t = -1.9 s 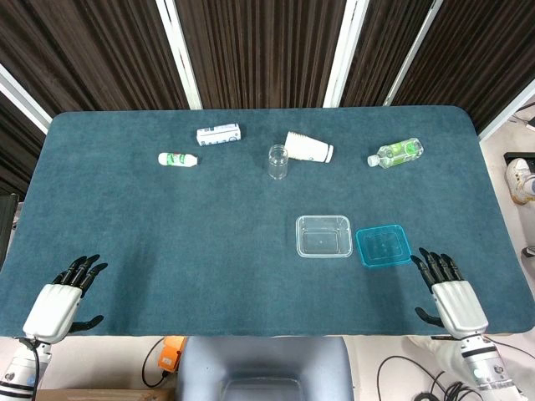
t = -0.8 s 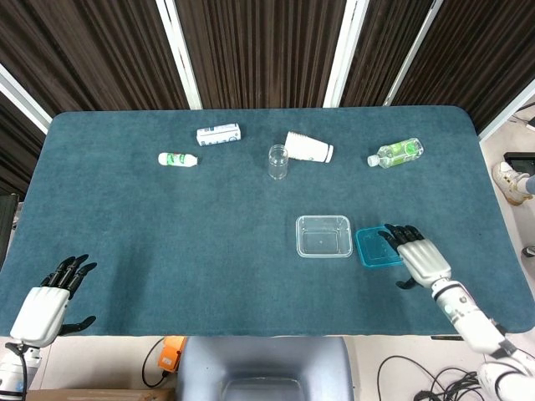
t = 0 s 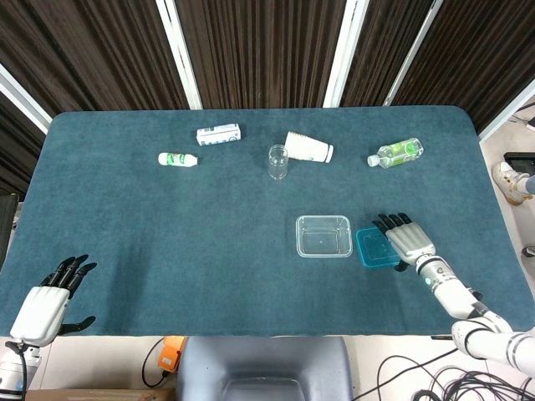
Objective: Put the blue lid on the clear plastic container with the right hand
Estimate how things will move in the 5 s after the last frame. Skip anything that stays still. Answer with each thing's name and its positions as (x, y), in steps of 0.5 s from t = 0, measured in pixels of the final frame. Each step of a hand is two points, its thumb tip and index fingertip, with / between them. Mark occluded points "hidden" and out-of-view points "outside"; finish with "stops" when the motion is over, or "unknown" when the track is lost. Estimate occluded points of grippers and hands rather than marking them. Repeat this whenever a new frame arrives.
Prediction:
blue plastic lid: (384, 246) (384, 246) (383, 246) (382, 246) (381, 244) (353, 241) (334, 233) (320, 235) stops
right robot hand: (395, 268)/(372, 221) (390, 269)/(369, 223) (387, 269)/(366, 223) (386, 269)/(367, 221) (381, 270)/(367, 218) (350, 267)/(339, 216) (330, 260)/(322, 209) (317, 261)/(307, 212) (317, 259)/(306, 208) (319, 261)/(308, 209) (322, 260)/(312, 208)

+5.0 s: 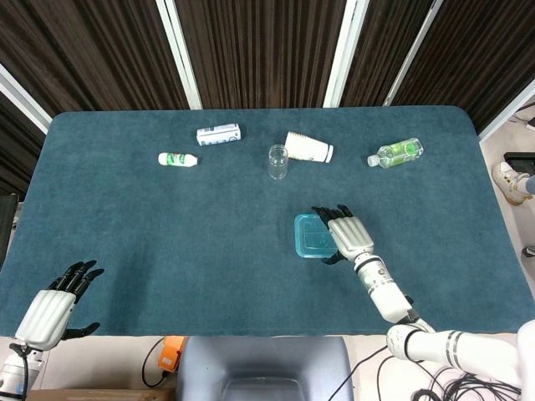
right robot hand: (322, 260)/(312, 208) (324, 260)/(313, 208) (327, 262)/(315, 211) (335, 263)/(318, 223) (341, 242)/(328, 224) (338, 243)/(324, 225) (338, 242)/(324, 224) (341, 245)/(325, 225) (352, 265)/(335, 245) stops

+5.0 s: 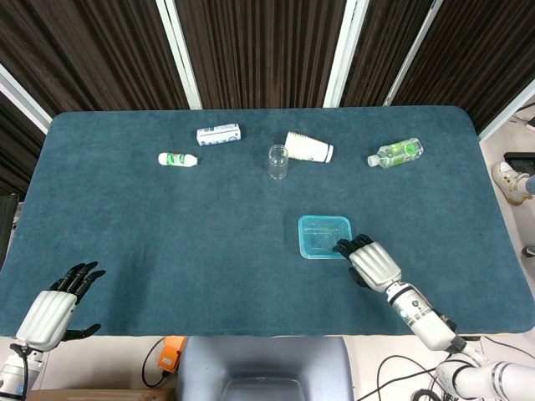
right robot hand: (349, 268)/(333, 249) (350, 267)/(333, 249) (346, 267)/(328, 248) (325, 270)/(306, 250) (315, 274)/(295, 254) (313, 275)/(293, 255) (317, 273)/(298, 252) (320, 266)/(301, 245) (314, 252)/(296, 231) (312, 248)/(295, 227) (312, 244)/(295, 226)

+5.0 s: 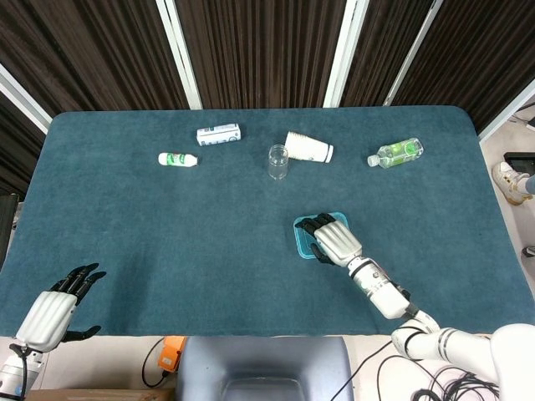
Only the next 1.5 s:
right robot hand: (312, 244)/(295, 226) (320, 249)/(303, 228) (337, 258)/(318, 226) (404, 293)/(398, 242)

